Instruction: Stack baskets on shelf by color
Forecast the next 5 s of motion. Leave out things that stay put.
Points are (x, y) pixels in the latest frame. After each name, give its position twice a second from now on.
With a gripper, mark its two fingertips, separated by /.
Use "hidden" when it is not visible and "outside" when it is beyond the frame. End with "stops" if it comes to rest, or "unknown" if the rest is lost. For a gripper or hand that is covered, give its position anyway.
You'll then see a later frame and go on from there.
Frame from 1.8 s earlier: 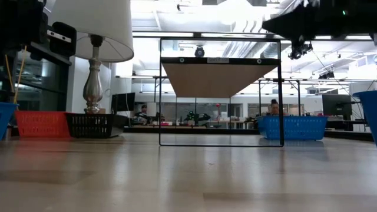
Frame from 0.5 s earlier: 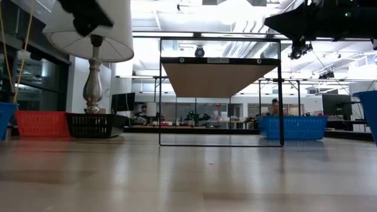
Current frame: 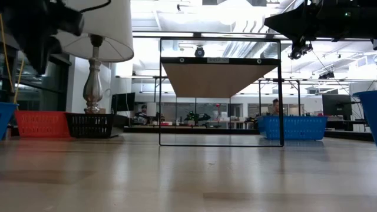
red plastic basket: (44, 124) (44, 124) (44, 124) (44, 124) (42, 124) (40, 121) (45, 94) (68, 46) (123, 39) (179, 32) (185, 43)
black plastic basket: (96, 125) (96, 125) (96, 125) (96, 125) (96, 125) (96, 125) (104, 126) (117, 126) stops
robot's left gripper: (43, 75)/(38, 71) (56, 91)/(51, 92) (63, 105)/(59, 107) (47, 115)/(41, 117) (46, 116)/(41, 118) (35, 115)/(35, 115) (50, 69)/(50, 69) (66, 13)/(66, 13) (114, 1)/(114, 1) (162, 23)/(162, 23) (198, 45)/(198, 45)

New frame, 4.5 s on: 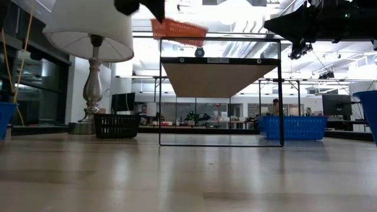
red plastic basket: (179, 32) (185, 43) (191, 55) (196, 64) (196, 64) (197, 65) (199, 66) hidden hidden hidden hidden
robot's left gripper: (162, 23)/(162, 23) (198, 45)/(198, 45) (193, 53)/(193, 53) (192, 56)/(192, 56) (192, 55)/(192, 55) (193, 52)/(191, 54) (193, 34)/(188, 38) outside outside (136, 9)/(136, 9) (136, 13)/(136, 13)
robot's right gripper: (264, 24)/(264, 24) (264, 28)/(264, 28) (264, 33)/(264, 33) (264, 36)/(264, 36) (263, 37)/(263, 37) (263, 36)/(263, 36) (263, 36)/(263, 36) (263, 35)/(263, 35) (263, 34)/(263, 34) (264, 27)/(264, 27) (260, 38)/(262, 42)

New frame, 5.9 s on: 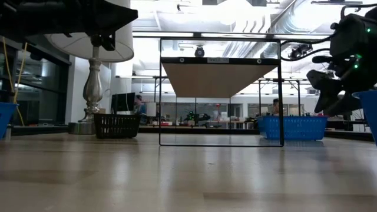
robot's left gripper: (136, 13)/(136, 13) (136, 13)/(136, 13) (161, 16)/(161, 16) (202, 33)/(202, 33) (204, 64)/(204, 64) (199, 68)/(199, 68) (191, 72)/(191, 72) (190, 73)/(190, 73) (191, 54)/(191, 54) (167, 24)/(167, 24) (154, 13)/(154, 13)
robot's right gripper: (316, 111)/(328, 114) (307, 113)/(319, 116) (297, 95)/(307, 98) (297, 78)/(298, 78) (290, 73)/(290, 73) (290, 74)/(290, 74) (289, 74)/(289, 74) (289, 75)/(289, 75) (286, 75)/(286, 75) (275, 61)/(275, 61) (307, 75)/(307, 75)

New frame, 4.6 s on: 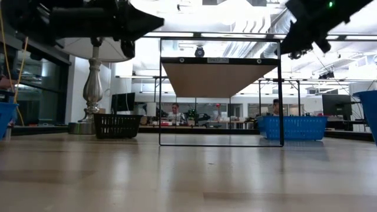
blue plastic basket: (292, 128) (292, 128) (292, 128) (294, 128) (297, 128) (295, 115) (285, 58) (246, 45) (223, 51) (216, 53) (214, 55)
robot's left gripper: (162, 21)/(162, 21) (154, 12)/(154, 12) stops
robot's right gripper: (275, 55)/(275, 55) (309, 78)/(310, 78) (311, 106)/(325, 107) (308, 114)/(322, 116) (312, 126)/(327, 126) (318, 122)/(320, 122) (300, 57)/(300, 57) (255, 54)/(255, 54) (234, 70)/(234, 70) (230, 70)/(230, 70) (224, 62)/(232, 68)

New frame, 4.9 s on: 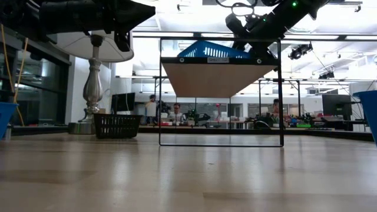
blue plastic basket: (214, 55) (214, 55) (214, 55) (214, 55) (215, 56) (217, 57) (218, 59) (219, 61) (220, 63) (220, 66) (219, 67)
robot's left gripper: (153, 10)/(153, 10) (153, 10)/(153, 10) (185, 5)/(185, 5) (210, 7)/(210, 7) (209, 35)/(209, 35) (210, 42)/(210, 42) (210, 30)/(210, 30) (211, 40)/(211, 40) (205, 55)/(205, 55) (192, 46)/(192, 46) (161, 14)/(161, 14)
robot's right gripper: (225, 64)/(231, 69) (233, 42)/(240, 49) (263, 46)/(264, 46) (267, 47)/(267, 47) (267, 47)/(267, 47) (267, 48)/(267, 48) (266, 48)/(266, 48) (265, 52)/(265, 52) (264, 53)/(264, 53) (274, 61)/(274, 61) (269, 80)/(269, 80)

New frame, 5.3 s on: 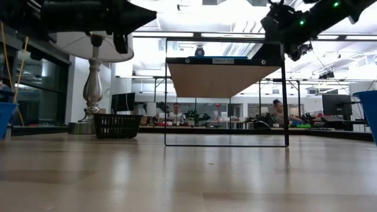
blue plastic basket: (370, 117) (370, 117) (370, 117) (370, 117) (370, 117) (370, 117) hidden hidden hidden (212, 30) (216, 41)
robot's right gripper: (251, 62)/(251, 62) (238, 66)/(238, 66) (254, 57)/(254, 57) (325, 58)/(325, 58) (376, 33)/(376, 33) outside/(359, 85) outside/(366, 135) outside outside (230, 37)/(230, 37) (234, 46)/(234, 46)

